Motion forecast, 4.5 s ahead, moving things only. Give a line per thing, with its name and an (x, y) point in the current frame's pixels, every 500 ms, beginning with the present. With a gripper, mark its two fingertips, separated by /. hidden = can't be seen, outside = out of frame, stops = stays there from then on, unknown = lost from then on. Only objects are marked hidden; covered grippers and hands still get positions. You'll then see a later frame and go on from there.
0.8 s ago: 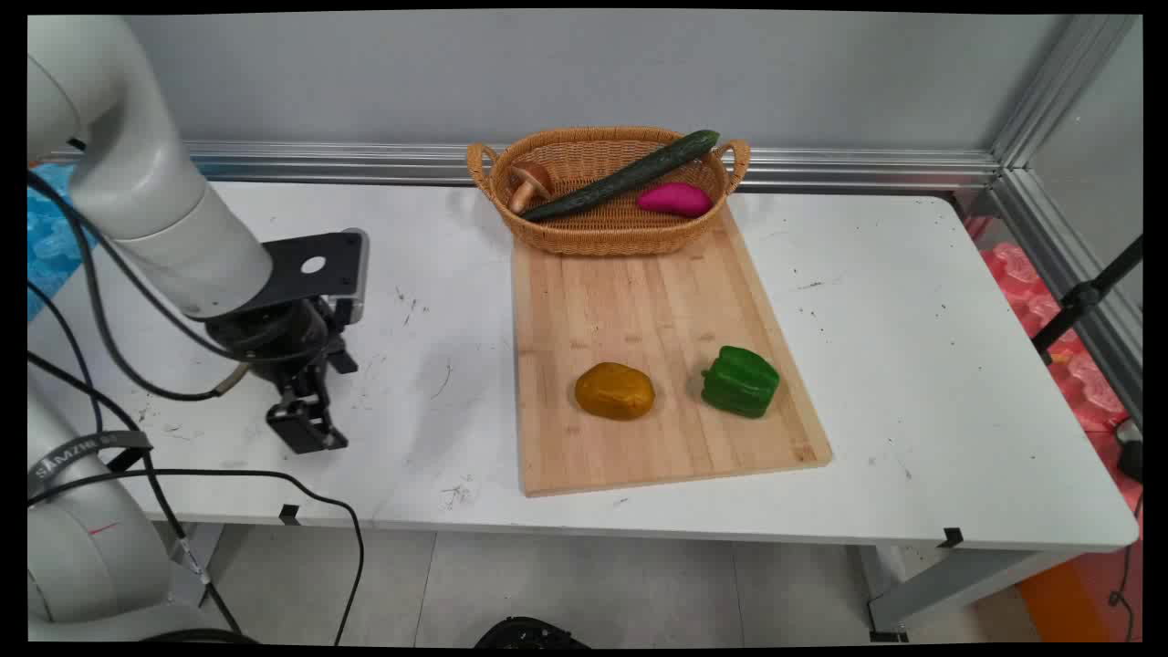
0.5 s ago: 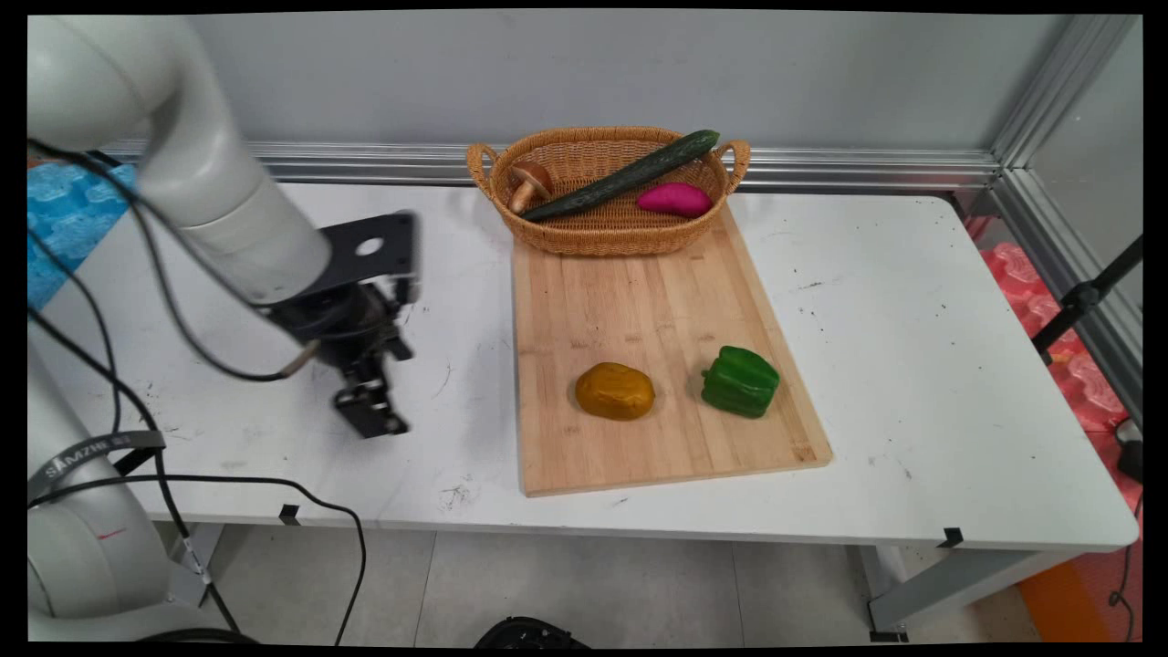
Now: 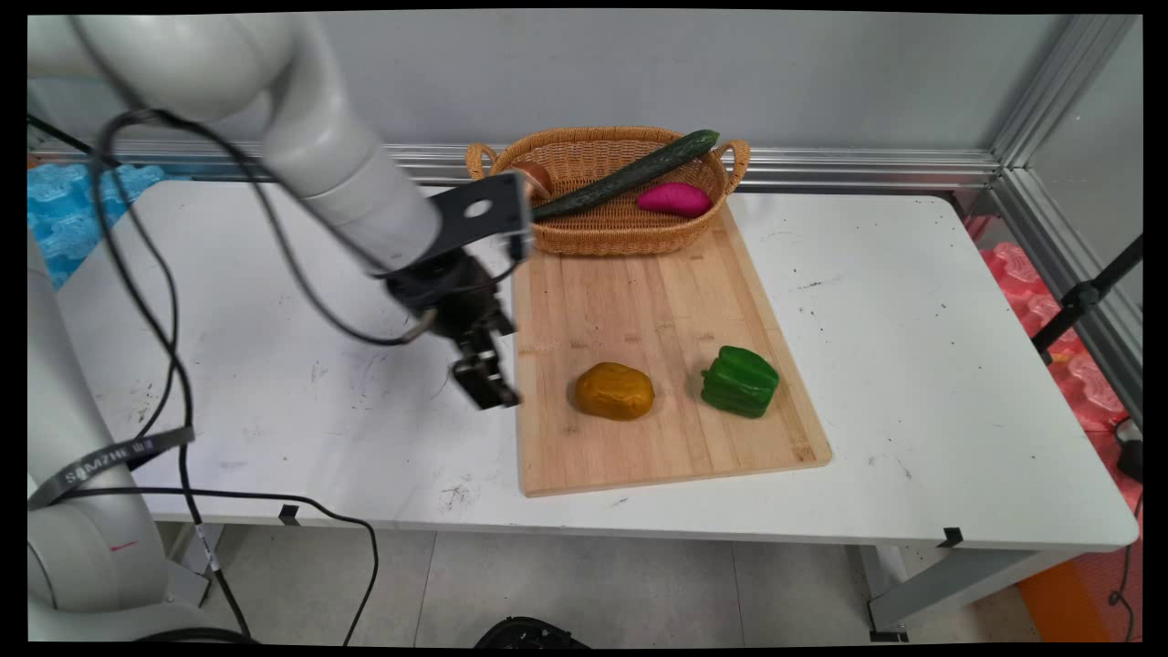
yellow-brown potato: (615, 391) (615, 391) (615, 391) (615, 392) (621, 389) (649, 334) (661, 249) (647, 199) stops
black robot gripper: (509, 401)/(507, 330) (598, 393)/(591, 324) (612, 408)/(607, 338) (618, 416)/(613, 364) (626, 410)/(621, 366) (655, 353)/(648, 312) (669, 266)/(661, 229) (656, 214)/(647, 182) stops

